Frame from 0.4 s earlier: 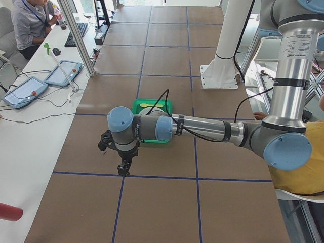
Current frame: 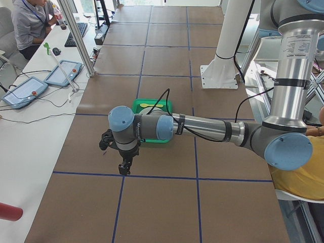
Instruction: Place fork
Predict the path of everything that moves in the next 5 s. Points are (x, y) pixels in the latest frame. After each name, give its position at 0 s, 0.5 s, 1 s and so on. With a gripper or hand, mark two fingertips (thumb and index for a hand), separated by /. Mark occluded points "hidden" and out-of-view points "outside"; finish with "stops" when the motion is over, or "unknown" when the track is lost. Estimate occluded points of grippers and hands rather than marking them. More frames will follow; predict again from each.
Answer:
pale green plastic fork: hidden hidden hidden hidden (151, 122) (151, 122) (151, 122) (151, 122) (149, 123) (147, 126) (144, 128)
black robot gripper: (123, 175)/(127, 174) (124, 165)/(127, 163) (126, 154)/(128, 153) (134, 141)/(135, 139) (146, 127)/(146, 125) (148, 127)/(148, 124) (149, 127)/(149, 125) (149, 127)/(150, 125) (148, 128)/(149, 126) (145, 130)/(146, 128) (142, 131)/(142, 129)
human hand on the right: outside outside outside outside (310, 145)/(305, 144) (304, 143)/(299, 141) (294, 139)/(289, 137) (284, 136)/(279, 132) (278, 134)/(274, 130) stops

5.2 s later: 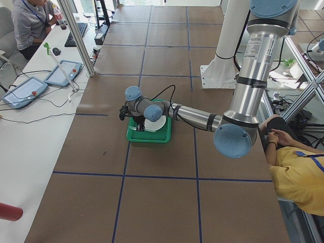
pale green plastic fork: (142, 129) (143, 132) (144, 135) (144, 137) hidden hidden hidden hidden hidden hidden hidden
black robot gripper: (140, 132)/(141, 130) (138, 136)/(139, 133) (137, 139)/(137, 137) (131, 149)/(132, 147) (120, 169)/(123, 167) (110, 187)/(114, 185) (115, 186)/(118, 185) (119, 186)/(123, 184) (120, 186)/(124, 184) stops

